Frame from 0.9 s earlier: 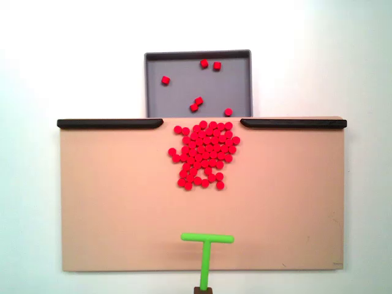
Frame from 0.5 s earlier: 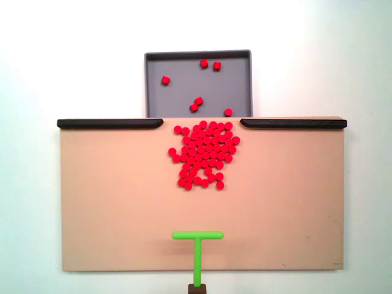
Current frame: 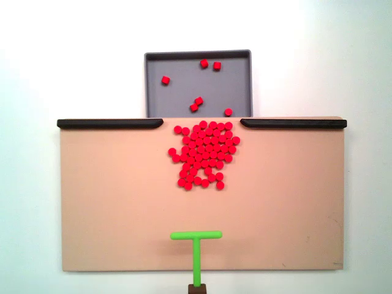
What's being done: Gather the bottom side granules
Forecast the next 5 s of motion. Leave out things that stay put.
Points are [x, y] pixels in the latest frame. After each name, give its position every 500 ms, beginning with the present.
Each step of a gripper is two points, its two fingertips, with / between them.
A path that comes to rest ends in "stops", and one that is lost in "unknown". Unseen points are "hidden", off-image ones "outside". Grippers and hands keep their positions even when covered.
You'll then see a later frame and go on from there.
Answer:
green T-shaped pusher with brown handle: [197, 271] [205, 271] [204, 272] [203, 257] [198, 244] [198, 232] [200, 224] [201, 216] [201, 207] [202, 201] [203, 196]
pile of red granules: [204, 153] [204, 153] [204, 153] [204, 153] [204, 153] [204, 153] [204, 152] [204, 150] [203, 147] [202, 145] [202, 144]
black robot gripper: outside outside outside [194, 281]/[214, 282] [188, 266]/[208, 266] [188, 255]/[208, 255] [190, 246]/[210, 246] [192, 237]/[211, 238] [192, 229]/[211, 229] [193, 222]/[212, 223] [193, 217]/[212, 218]

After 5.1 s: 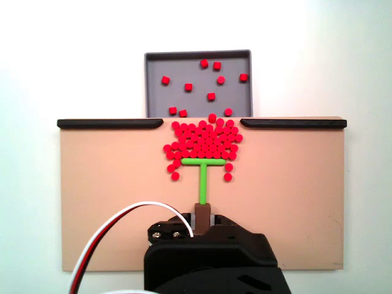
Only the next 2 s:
green T-shaped pusher with brown handle: [203, 195] [205, 200] [200, 222] [196, 243] [193, 260]
black robot gripper: [194, 216]/[213, 217] [192, 224]/[213, 225] [189, 247]/[211, 247] [186, 270]/[209, 270] [183, 288]/[207, 288]

